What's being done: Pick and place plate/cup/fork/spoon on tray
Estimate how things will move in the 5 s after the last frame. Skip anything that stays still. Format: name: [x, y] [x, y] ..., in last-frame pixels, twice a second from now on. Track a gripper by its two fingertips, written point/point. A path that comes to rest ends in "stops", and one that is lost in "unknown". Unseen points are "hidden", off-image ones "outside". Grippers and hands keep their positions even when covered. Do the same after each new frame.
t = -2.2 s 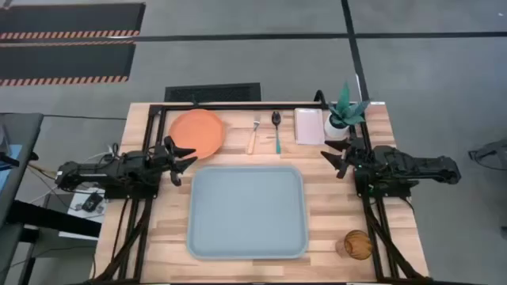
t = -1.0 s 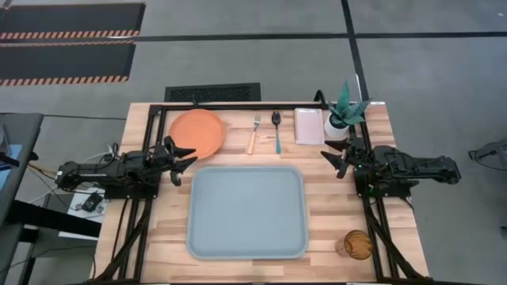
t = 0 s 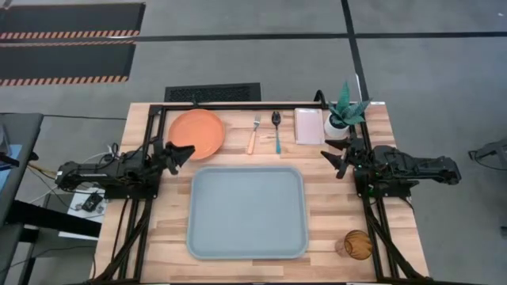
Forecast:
brown wood-grain cup: [354, 245] [354, 245] [354, 245] [354, 245] [354, 245] [354, 245] [354, 245] [354, 245] [352, 243] [343, 235] [315, 205]
robot's left gripper: [194, 146]/[195, 149] [181, 134]/[178, 135] [167, 106]/[163, 108] [189, 105]/[187, 109] [197, 113]/[194, 123] [199, 116]/[196, 125] [203, 117]/[200, 126] [203, 118]/[201, 126] [206, 119]/[205, 127] [213, 128]/[214, 140] [243, 147]/[243, 165]
robot's right gripper: [320, 151]/[325, 140] [326, 140]/[326, 136] [353, 120]/[348, 114] [348, 123]/[347, 116] [350, 184]/[356, 179] [358, 215]/[366, 207] [364, 236]/[375, 227] [360, 239]/[371, 230] [360, 237]/[363, 235] [355, 227]/[356, 227] [326, 192]/[327, 191]

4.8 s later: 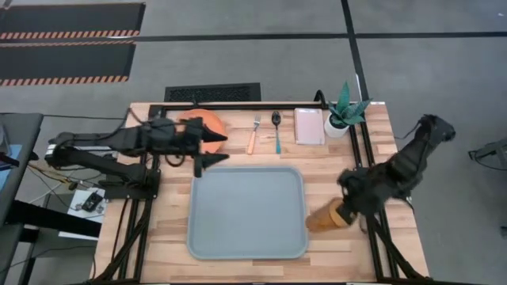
brown wood-grain cup: [330, 216] [293, 188] [269, 182] [264, 180] [262, 179] stops
robot's left gripper: [229, 139]/[231, 156] [253, 153]/[252, 171] [259, 160]/[257, 177] [260, 164]/[257, 181] [263, 164]/[261, 182] [262, 162]/[263, 179] [265, 154]/[266, 174] [269, 165]/[268, 184] [268, 167]/[267, 186] [265, 163]/[266, 183] [265, 163]/[267, 181]
robot's right gripper: [339, 208]/[339, 207] [300, 179]/[301, 178] [276, 174]/[276, 173] [269, 172]/[269, 171] [267, 169]/[267, 168] [267, 168]/[267, 167] [263, 164]/[264, 163] [267, 166]/[267, 165] [265, 165]/[265, 164] [263, 162]/[264, 161] [263, 161]/[263, 160]

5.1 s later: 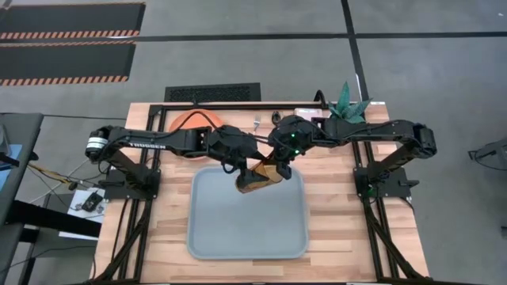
brown wood-grain cup: [261, 176] [264, 177] [265, 175] [267, 174] [256, 182] [246, 190] [242, 195] [244, 199] [246, 203] stops
robot's left gripper: [264, 163]/[267, 182] [263, 164]/[264, 182] [263, 161]/[264, 180] [262, 161]/[263, 180] [260, 159]/[261, 178] [250, 159]/[251, 177] [217, 154]/[221, 172] [210, 175]/[217, 192] [219, 189]/[221, 206] [230, 186]/[232, 202] [239, 194]/[240, 198]
robot's right gripper: [263, 161]/[263, 160] [263, 161]/[263, 158] [263, 160]/[263, 158] [260, 162]/[260, 153] [268, 155]/[267, 146] [287, 156]/[287, 147] [267, 182]/[265, 170] [264, 181]/[262, 168] stops

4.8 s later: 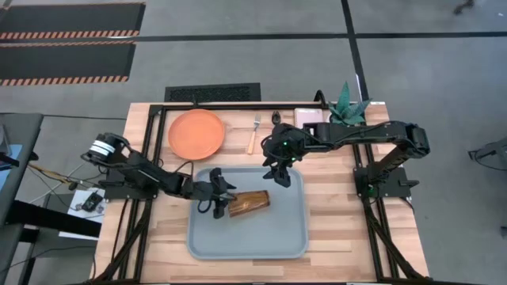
brown wood-grain cup: [249, 203] [240, 203] [225, 190] [209, 177] [204, 174] [201, 173] stops
robot's left gripper: [237, 190]/[238, 200] [232, 191]/[233, 191] [208, 176]/[208, 176] [201, 167]/[201, 167] [199, 166]/[199, 166] [196, 163]/[196, 163] [196, 165]/[196, 165] [194, 160]/[199, 167] [193, 152]/[200, 160] [173, 134]/[185, 137] [166, 133]/[178, 131]
robot's right gripper: [263, 178]/[263, 166] [267, 175]/[267, 163] [280, 165]/[280, 151] stops

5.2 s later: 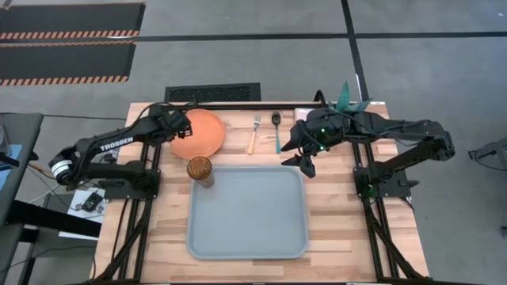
orange plate: [196, 135] [196, 135] [198, 134] [202, 132] [212, 125] [214, 101] [221, 114] [220, 171] [214, 207] [215, 217] [217, 220]
robot's left gripper: [167, 133]/[178, 131] [168, 140]/[178, 137] [170, 145]/[180, 142] [180, 142]/[180, 142] [189, 131]/[189, 131] [190, 102]/[190, 102] [192, 106]/[192, 106] [195, 157]/[195, 157] [189, 193]/[189, 193] [184, 210]/[184, 210] [190, 210]/[190, 210]

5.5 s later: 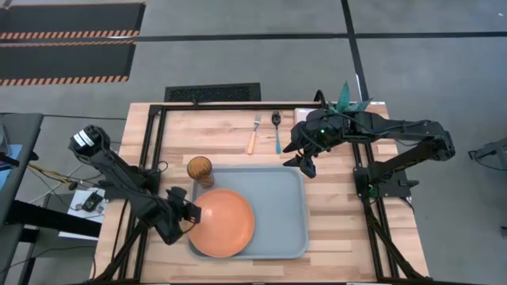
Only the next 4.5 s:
robot's left gripper: [197, 209]/[197, 209] [198, 210]/[198, 210] [193, 211]/[198, 211] [194, 214]/[203, 215] [186, 213]/[196, 215] [189, 178]/[196, 178] [207, 130]/[215, 131] [218, 121]/[228, 123] stops
robot's right gripper: [283, 165]/[283, 152] [283, 165]/[283, 152] [283, 165]/[283, 152] [283, 165]/[283, 152] [283, 165]/[283, 152] [278, 141]/[287, 134] [276, 134]/[286, 129] [271, 141]/[281, 137] [274, 143]/[280, 141] [277, 141]/[277, 141]

